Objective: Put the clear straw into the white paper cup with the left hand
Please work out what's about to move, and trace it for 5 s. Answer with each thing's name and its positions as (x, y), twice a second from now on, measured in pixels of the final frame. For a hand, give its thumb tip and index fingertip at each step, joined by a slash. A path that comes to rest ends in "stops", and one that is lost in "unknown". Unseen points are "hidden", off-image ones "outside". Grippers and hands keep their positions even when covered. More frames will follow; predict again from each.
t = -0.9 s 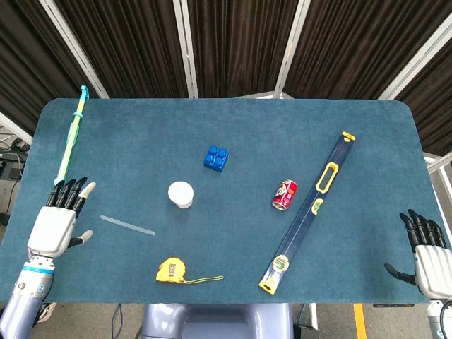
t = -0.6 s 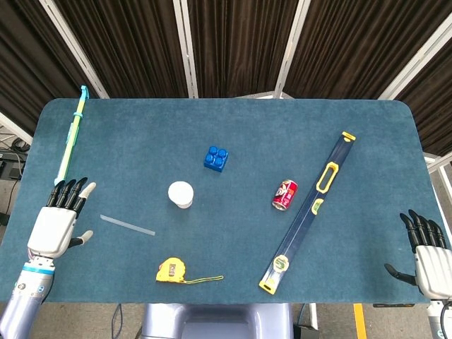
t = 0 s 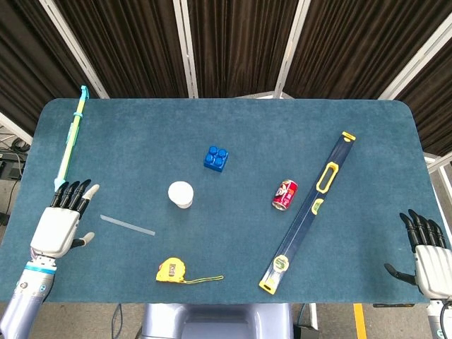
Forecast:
clear straw: (128, 225) (128, 225) (128, 225) (128, 225) (128, 225) (129, 225) (133, 217) (150, 200) (167, 184) (177, 185) (182, 188)
left robot hand: (93, 234)/(97, 186) (104, 239)/(109, 215) (117, 232)/(121, 219) (126, 232)/(129, 222) (131, 232)/(133, 225) (131, 230)/(134, 225) (136, 222)/(139, 217) (149, 204)/(151, 198) (169, 186)/(172, 178) (175, 187)/(178, 178) (177, 190)/(180, 181)

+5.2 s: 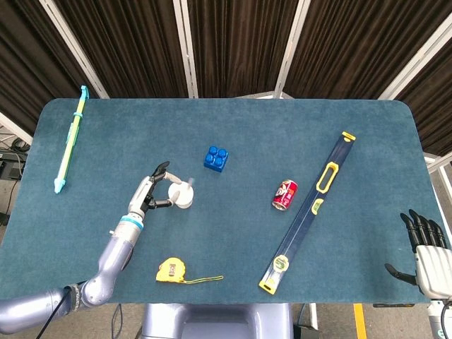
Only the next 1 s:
left robot hand: (178, 192)/(181, 182) (171, 197)/(173, 178) (138, 217)/(145, 179)

